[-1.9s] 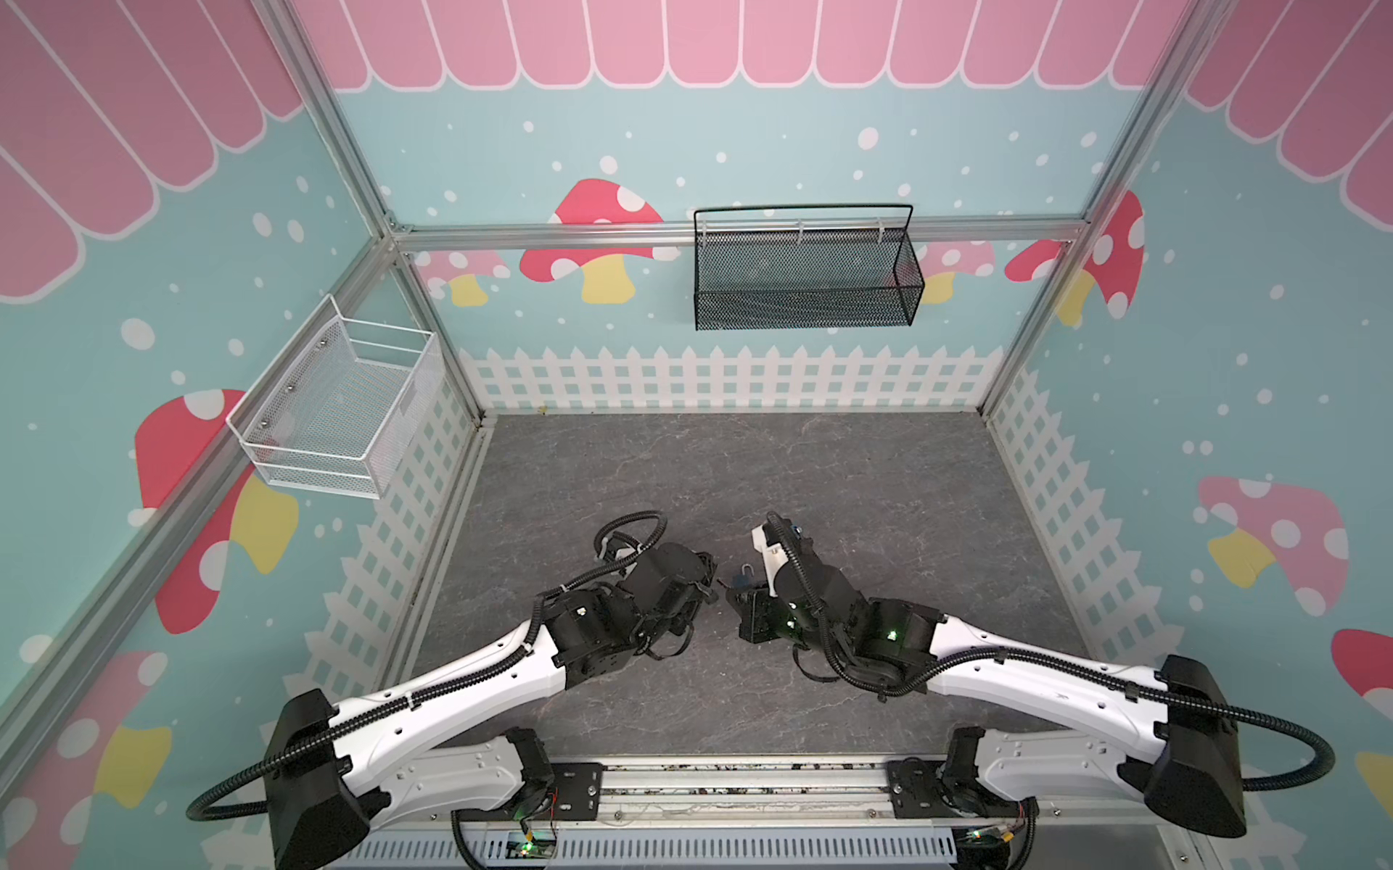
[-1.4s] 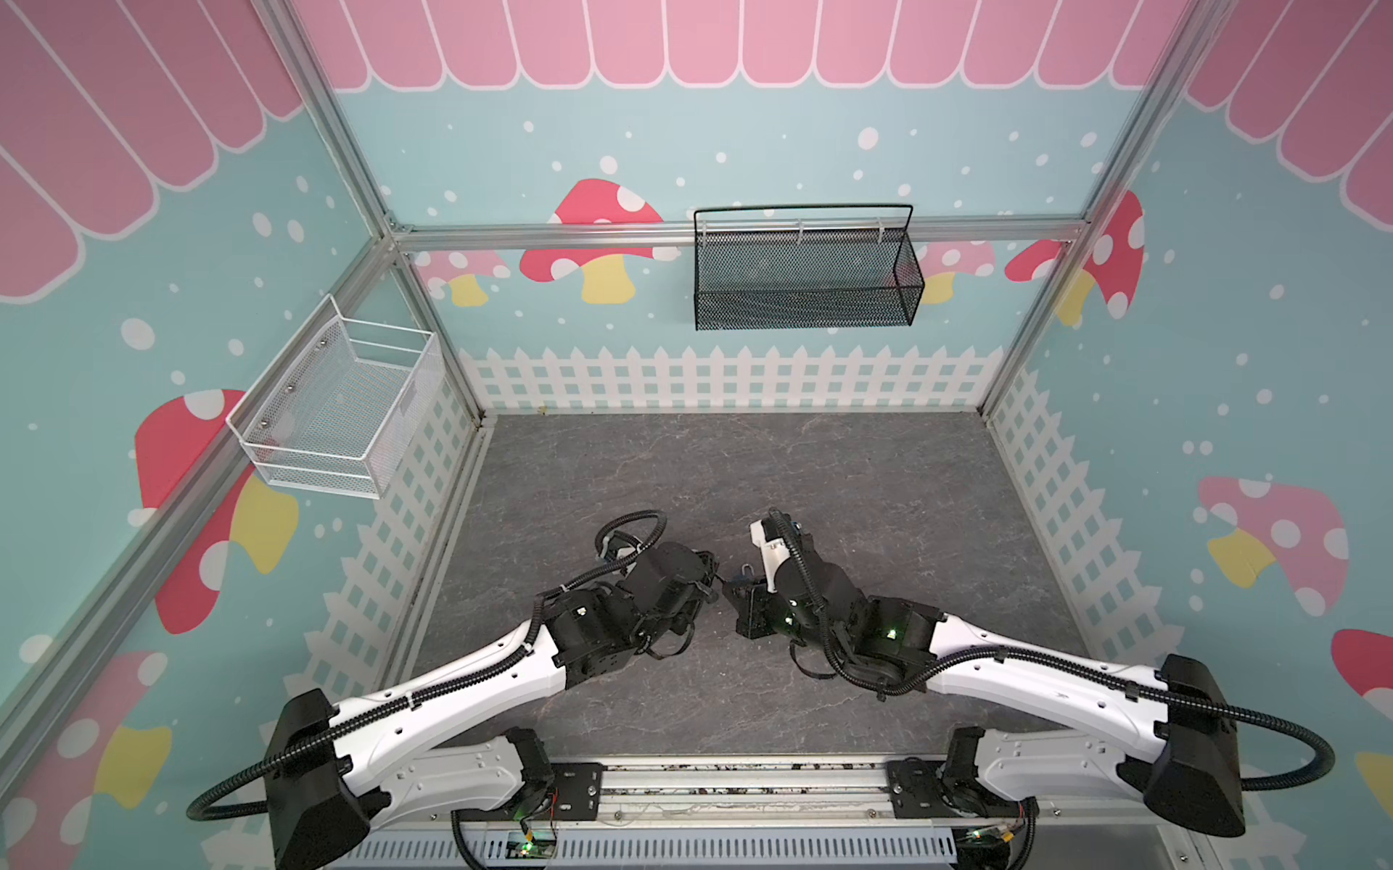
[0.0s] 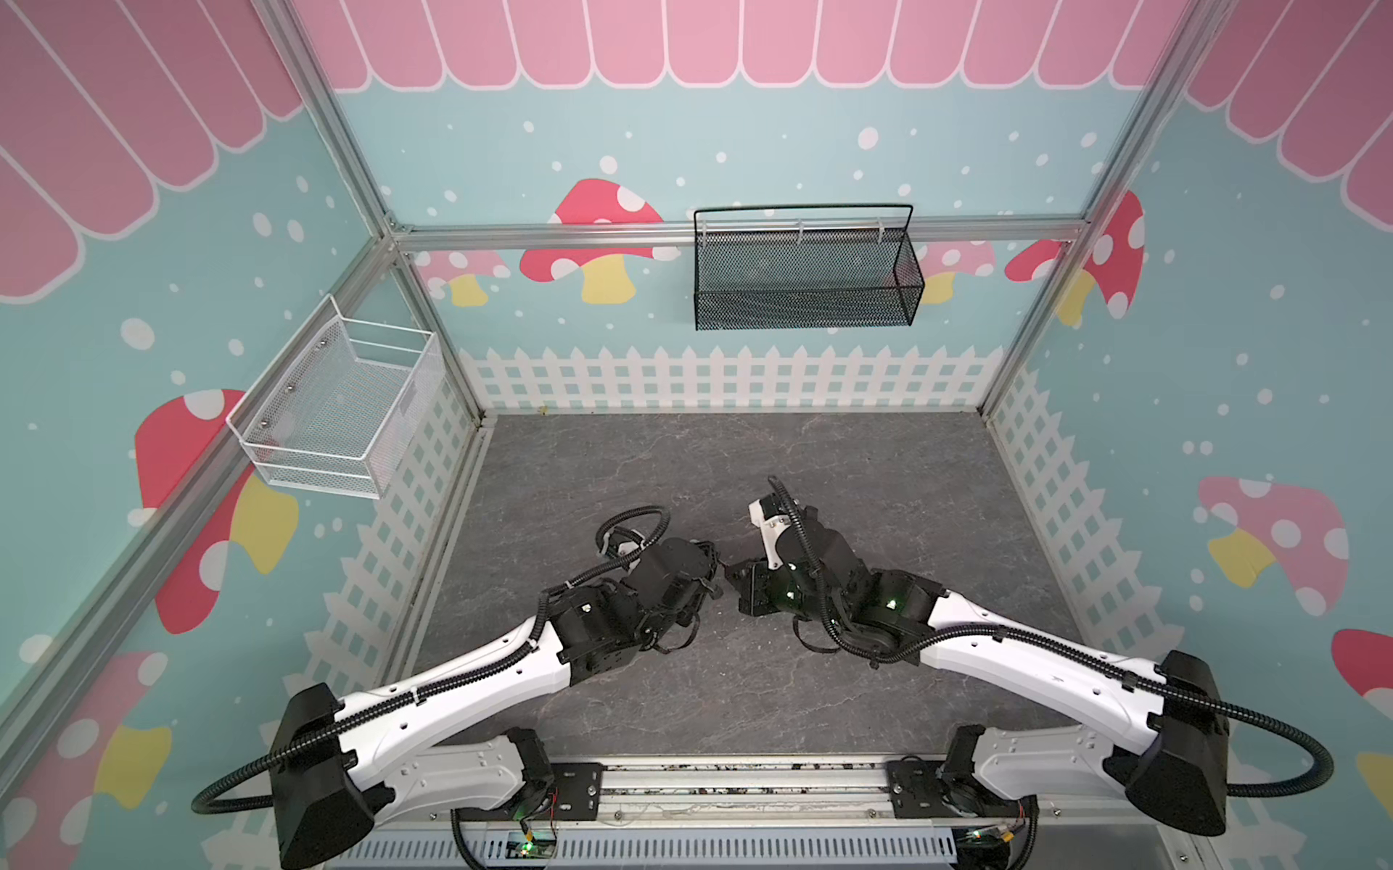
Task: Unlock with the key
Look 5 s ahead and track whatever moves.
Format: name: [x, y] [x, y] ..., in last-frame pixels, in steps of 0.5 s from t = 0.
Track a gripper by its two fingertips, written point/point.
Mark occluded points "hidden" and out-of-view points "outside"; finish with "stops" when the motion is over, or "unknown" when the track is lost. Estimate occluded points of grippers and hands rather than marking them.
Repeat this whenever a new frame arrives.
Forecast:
black padlock: [716, 572] [712, 572] [690, 561] [692, 565] hidden [694, 600] stops
small silver key: [723, 572] [718, 572] [703, 563] [701, 567] hidden [701, 607] stops
robot's left gripper: [709, 563]/[714, 551] [703, 563]/[708, 550] [683, 560]/[685, 546] [681, 566]/[683, 553] [669, 586]/[674, 572] [677, 603]/[686, 591] stops
robot's right gripper: [727, 571]/[729, 571] [724, 569]/[726, 568] [712, 567]/[713, 567] [708, 573]/[710, 572] [731, 609]/[733, 609] [712, 621]/[713, 621] [701, 613]/[702, 614] stops

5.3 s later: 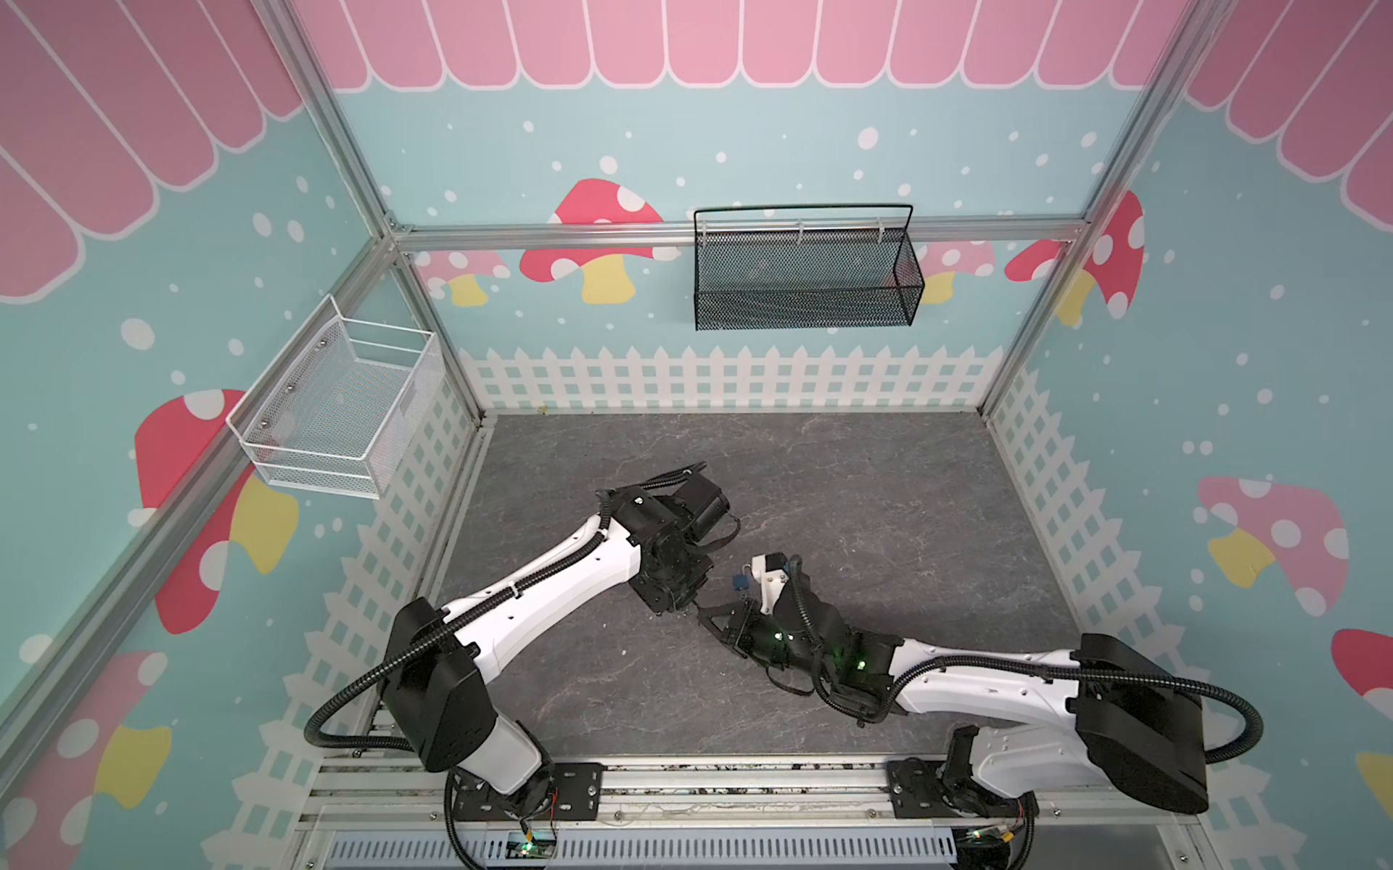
black padlock: [694, 605] [694, 605] [694, 605] [696, 605] hidden hidden hidden hidden hidden [703, 570] [725, 559]
robot's left gripper: [677, 599]/[688, 589] [678, 597]/[689, 587] [679, 598]/[690, 587] [683, 601]/[694, 590] [691, 601]/[702, 591] [693, 593]/[703, 582] [691, 589]/[700, 576] [692, 581]/[700, 567] [666, 584]/[677, 575] [696, 577]/[709, 580] [728, 557]/[740, 566]
robot's right gripper: [700, 615]/[701, 616] [701, 614]/[702, 615] [701, 615]/[702, 616] [702, 614]/[703, 615] [705, 607]/[706, 607] [706, 595]/[707, 596] [706, 590]/[706, 591] [707, 583]/[707, 584] [721, 566]/[736, 577] [748, 560]/[781, 556] [744, 550]/[782, 539]

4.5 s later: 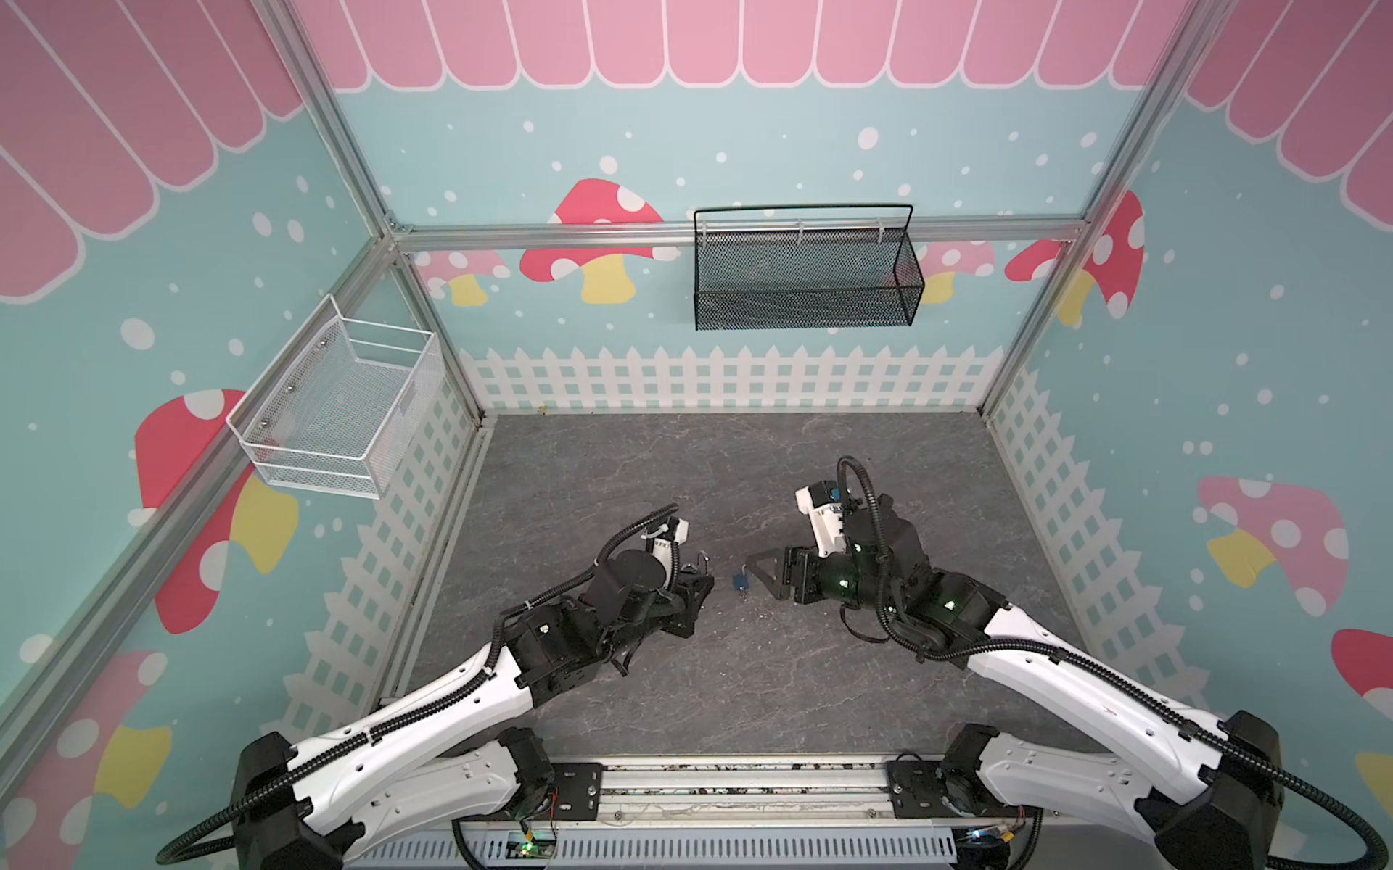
black padlock: [703, 570] [725, 559] [739, 552] [740, 552] [738, 550] hidden hidden hidden hidden [718, 670] [718, 670]
robot's left gripper: [696, 577]/[709, 580] [728, 557]/[740, 566] [730, 553]/[742, 562] [728, 552]/[740, 562] [724, 547]/[736, 556] [711, 596]/[724, 599] [707, 670]/[721, 669] [710, 673]/[723, 671] [675, 618]/[724, 608] [500, 568]/[555, 547] [531, 532]/[585, 524]
robot's right gripper: [748, 560]/[781, 556] [744, 550]/[782, 539] [735, 532]/[777, 518] [751, 527]/[792, 511] [754, 542]/[791, 525] [805, 539]/[846, 536] [813, 550]/[852, 554] [818, 542]/[856, 548] [845, 521]/[891, 531] [927, 542]/[981, 560] [897, 525]/[951, 523]

